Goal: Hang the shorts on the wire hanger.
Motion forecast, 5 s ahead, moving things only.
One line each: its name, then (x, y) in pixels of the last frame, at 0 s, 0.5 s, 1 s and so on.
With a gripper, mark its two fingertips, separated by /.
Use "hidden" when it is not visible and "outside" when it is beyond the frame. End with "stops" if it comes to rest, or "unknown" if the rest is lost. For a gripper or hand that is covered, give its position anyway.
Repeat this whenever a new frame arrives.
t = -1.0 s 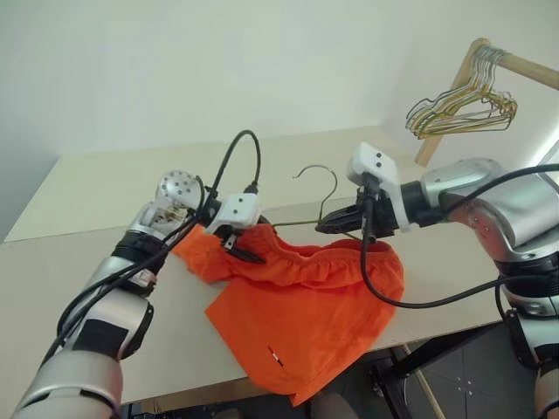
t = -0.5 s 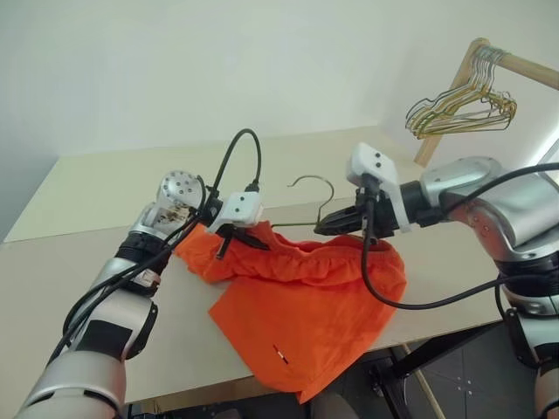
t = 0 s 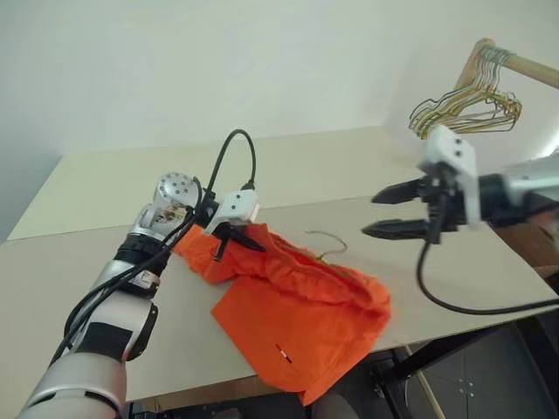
orange shorts: (293, 307) (293, 307) (293, 307) (293, 307) (293, 306) (300, 306) (303, 303) (308, 297) (333, 265) (445, 223) (520, 262)
green wire hanger: (314, 263) (314, 262) (314, 262) (314, 262) (314, 257) (318, 237) (325, 230) (348, 224) (404, 193) hidden hidden
left gripper: (266, 251)/(268, 242) (265, 249)/(268, 241) (265, 248)/(268, 239) (265, 247)/(267, 238) (262, 244)/(265, 235) (259, 243)/(272, 217) (262, 250)/(272, 211) (249, 203)/(248, 164) (283, 151)/(271, 112) (300, 156)/(281, 118) (300, 159)/(281, 120)
right gripper: (361, 230)/(370, 201) (368, 293)/(378, 255) (358, 311)/(370, 280) (345, 297)/(353, 280) (342, 291)/(348, 283) (351, 290)/(356, 284) (355, 290)/(359, 284) (363, 296)/(368, 291) (389, 260)/(392, 256) (460, 226)/(466, 222) outside

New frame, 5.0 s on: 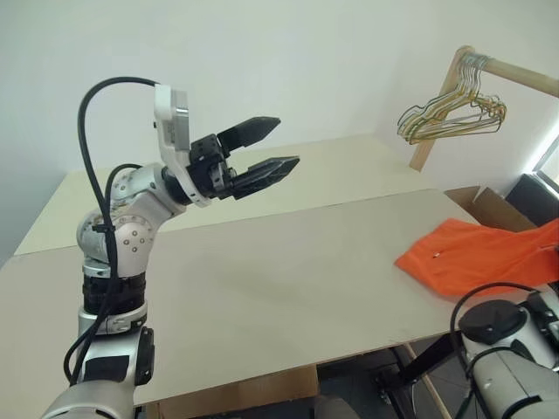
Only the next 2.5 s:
orange shorts: (520, 262) (542, 272) (550, 284) (546, 295) (543, 299) hidden
left gripper: (300, 159)/(281, 120) (302, 164)/(284, 125) (301, 168)/(285, 127) (300, 168)/(282, 127) (271, 195)/(244, 168) (250, 232)/(224, 199)

